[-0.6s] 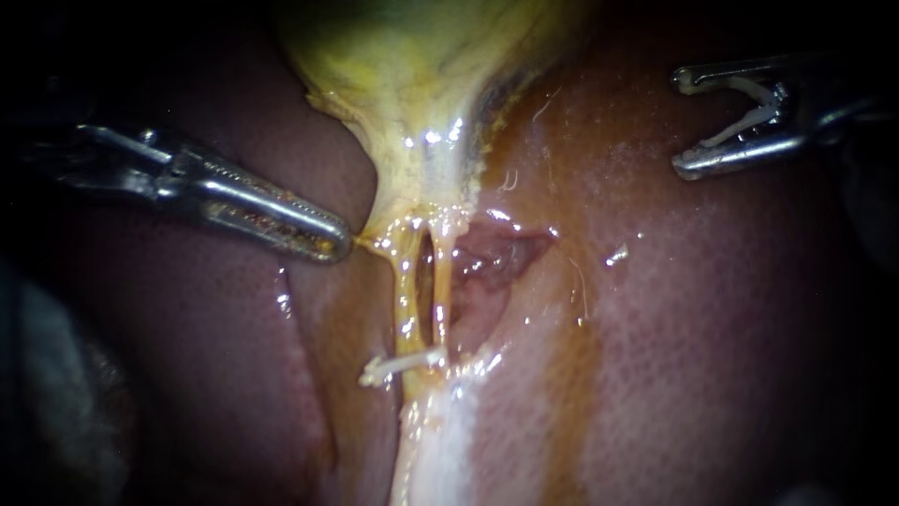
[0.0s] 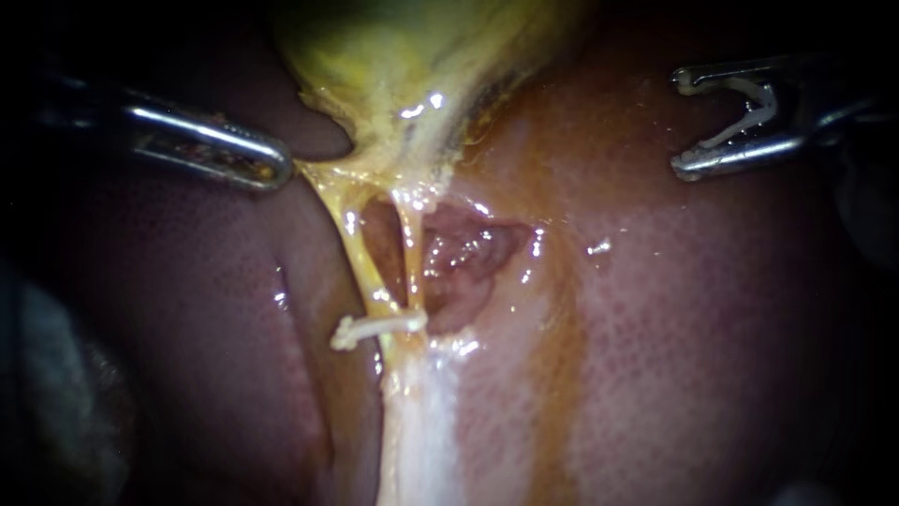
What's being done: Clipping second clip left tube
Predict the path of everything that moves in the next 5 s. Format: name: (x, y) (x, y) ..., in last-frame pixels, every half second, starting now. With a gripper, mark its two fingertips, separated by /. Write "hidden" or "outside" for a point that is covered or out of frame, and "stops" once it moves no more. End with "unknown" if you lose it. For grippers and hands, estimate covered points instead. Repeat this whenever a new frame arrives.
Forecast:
white surgical clip: (732, 118) (641, 187) (550, 257) (471, 311) (439, 304) (417, 304) (389, 328) (364, 354) (358, 367) (358, 358) (358, 351)
yellow duct tube: (364, 270) (363, 269) (363, 268) (362, 267) (362, 267) (364, 269) (357, 276) (349, 284) (344, 292) (349, 291) (354, 290)
left gripper: (292, 164)/(287, 177) (291, 163)/(285, 176) (289, 162)/(284, 175) (288, 162)/(283, 174) (289, 163)/(284, 175) (290, 165)/(285, 178) (293, 168)/(287, 181) (295, 172)/(289, 186) (295, 179)/(290, 193) stops
right gripper: (674, 80)/(674, 169) (584, 150)/(581, 241) (494, 221)/(489, 314) (418, 276)/(409, 370) (399, 272)/(382, 358) (386, 276)/(364, 357) (345, 297)/(328, 381) (304, 322)/(293, 409) (295, 339)/(287, 422) (296, 348)/(291, 394) (296, 356)/(294, 372)

